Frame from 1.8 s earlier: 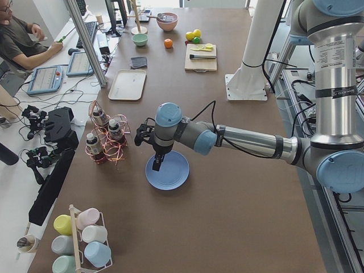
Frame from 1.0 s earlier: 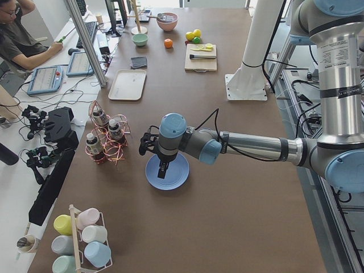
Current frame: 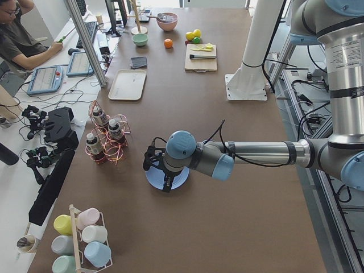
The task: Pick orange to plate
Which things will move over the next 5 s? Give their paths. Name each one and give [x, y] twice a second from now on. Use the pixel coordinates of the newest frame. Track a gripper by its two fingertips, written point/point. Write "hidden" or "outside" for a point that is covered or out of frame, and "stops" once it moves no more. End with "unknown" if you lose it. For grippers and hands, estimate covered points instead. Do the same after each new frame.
blue plate: [167, 170] [167, 170] [167, 170] [167, 170] [167, 170] [167, 170] [167, 170] [167, 170] [167, 170] [166, 155] [165, 139]
robot's left gripper: [166, 187]/[171, 167] [171, 190]/[175, 170] [172, 189]/[177, 170] [171, 190]/[175, 170] [172, 194]/[176, 175] [172, 192]/[176, 173] [164, 193]/[169, 175] [155, 194]/[161, 178] [160, 190]/[164, 179] [162, 192]/[166, 183] [160, 173]/[161, 172]
robot's right gripper: [190, 3]/outside [190, 3]/outside [191, 4]/outside [191, 4]/[189, 0] [191, 5]/[189, 1] [190, 6]/[188, 2] [190, 9]/[188, 4] stops

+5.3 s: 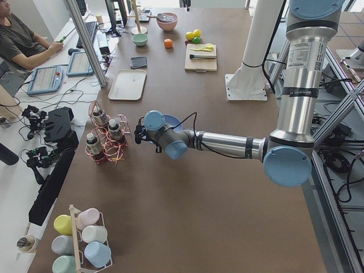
blue plate: [164, 130] [174, 98] [183, 83] [186, 81] [185, 82] stops
orange fruit: [168, 43] [168, 43] [168, 43] [168, 43] [168, 43] [168, 43] [168, 44] [173, 55] [177, 64] hidden hidden
robot's left gripper: [161, 146]/[161, 145] [175, 107]/[175, 107] [190, 92]/[190, 92] [188, 93]/[188, 92] [187, 96]/[187, 96] [188, 100]/[187, 91] [188, 101]/[186, 92] [182, 102]/[180, 93] [172, 113]/[172, 103] [170, 115]/[169, 106] [169, 115]/[169, 106]
robot's right gripper: [189, 12]/[185, 8] [182, 21]/[180, 17] [175, 30]/[172, 26] [171, 38]/[169, 33] [172, 42]/[170, 37] [171, 45]/[169, 39] [169, 47]/[168, 42] [168, 49]/[167, 45] [180, 70]/[181, 66] [185, 83]/[186, 78] [185, 87]/[186, 81]

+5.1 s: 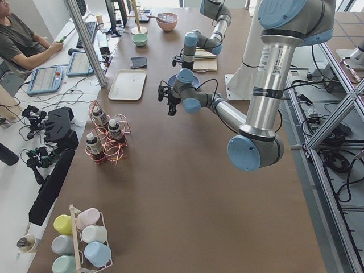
robot's left gripper: [169, 115]/[169, 106] [170, 115]/[170, 105] [164, 129]/[166, 118] [165, 160]/[169, 147] [169, 185]/[172, 171] [170, 190]/[173, 171] [168, 185]/[171, 166] [168, 188]/[170, 169] [167, 193]/[169, 174] [163, 194]/[166, 175] [163, 194]/[166, 175]
robot's right gripper: [185, 87]/[186, 81] [182, 81]/[184, 75] [172, 49]/[174, 44] [174, 27]/[174, 21] [181, 11]/[179, 6] [183, 9]/[181, 4] [183, 9]/[181, 4] [182, 9]/[180, 4] [182, 8]/[179, 4] [178, 8]/[176, 3] [177, 8]/[175, 4]

